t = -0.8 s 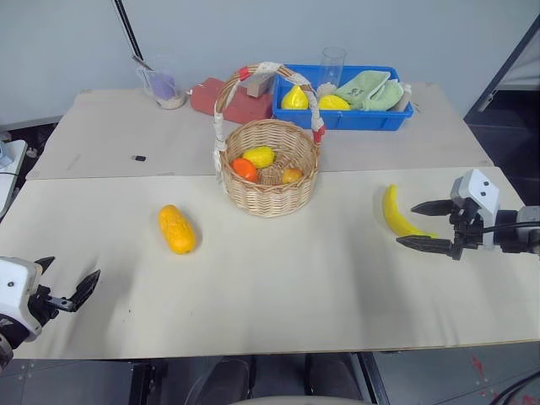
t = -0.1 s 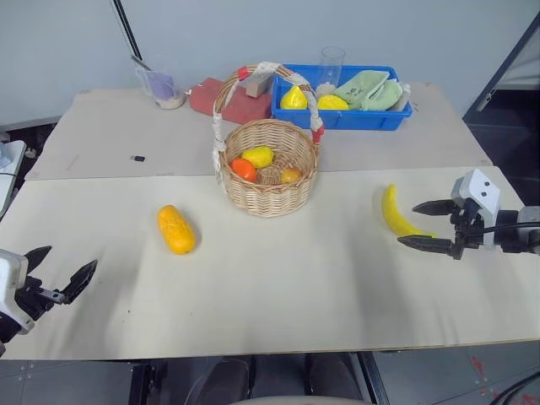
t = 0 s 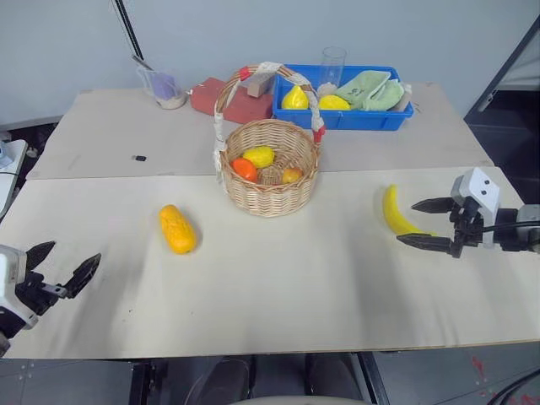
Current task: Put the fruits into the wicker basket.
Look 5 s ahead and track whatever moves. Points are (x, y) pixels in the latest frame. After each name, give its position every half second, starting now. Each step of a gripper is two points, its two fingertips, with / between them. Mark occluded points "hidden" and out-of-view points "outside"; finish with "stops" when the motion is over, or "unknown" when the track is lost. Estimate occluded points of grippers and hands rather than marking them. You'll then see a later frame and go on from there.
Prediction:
orange papaya: (176, 230) (178, 225) (180, 221) (201, 208) (251, 178) (275, 166) (277, 165) (277, 165) (277, 165) (270, 165) (270, 165)
yellow banana: (397, 218) (397, 218) (397, 218) (397, 218) (397, 218) (397, 218) (397, 218) (393, 216) (283, 159) (262, 159) (256, 165)
wicker basket: (268, 154) (268, 154) (268, 154) (268, 154) (268, 154) (268, 154) (268, 154) (265, 154) (265, 154) (256, 154) (254, 154)
red-orange round fruit: (243, 170) (243, 170) (243, 170) (243, 170) (243, 170) (243, 170) (243, 170) (239, 171) (239, 171) (234, 172) (231, 171)
yellow lemon: (258, 157) (258, 157) (258, 157) (257, 157) (256, 156) (252, 155) (250, 154) (247, 154) (247, 154) (241, 154) (238, 153)
left gripper: (56, 241)/(101, 253) (102, 235)/(140, 240) (148, 228)/(178, 227) (183, 201)/(212, 205) (225, 141)/(258, 164) (252, 156)/(273, 196) (269, 213)/(273, 267) (262, 228)/(265, 283) (209, 219)/(225, 267) (203, 198)/(225, 246) (208, 187)/(229, 234)
right gripper: (411, 207)/(396, 238) (371, 198)/(362, 236) (331, 188)/(328, 234) (323, 181)/(319, 229) (340, 171)/(328, 217) (378, 181)/(356, 216) (413, 216)/(386, 235) (400, 219)/(386, 226) (295, 168)/(285, 182) (270, 139)/(255, 152) (304, 138)/(283, 155)

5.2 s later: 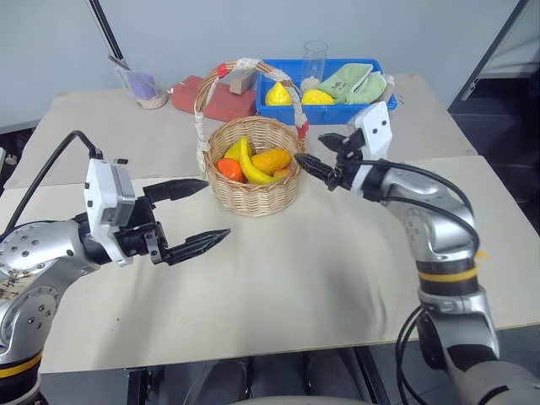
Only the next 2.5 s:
orange papaya: (270, 165) (277, 162) (284, 159) (370, 153) (376, 154) (381, 156)
yellow banana: (253, 167) (259, 164) (265, 161) (352, 152) (357, 153) (363, 154)
wicker basket: (254, 154) (262, 150) (269, 147) (361, 138) (367, 138) (373, 141)
red-orange round fruit: (229, 170) (236, 165) (243, 160) (330, 143) (335, 144) (340, 146)
yellow lemon: (237, 153) (247, 150) (258, 148) (347, 138) (352, 140) (357, 142)
small yellow-brown fruit: (283, 176) (288, 175) (294, 173) hidden hidden hidden
left gripper: (209, 183)/(231, 230) (214, 180)/(235, 227) (218, 177)/(240, 225) (229, 171)/(250, 218) (209, 180)/(232, 221) (121, 236)/(152, 264)
right gripper: (318, 138)/(294, 156) (318, 131)/(303, 142) (318, 125)/(312, 128) (414, 125)/(409, 127) (445, 131)/(413, 143) (402, 194)/(386, 221)

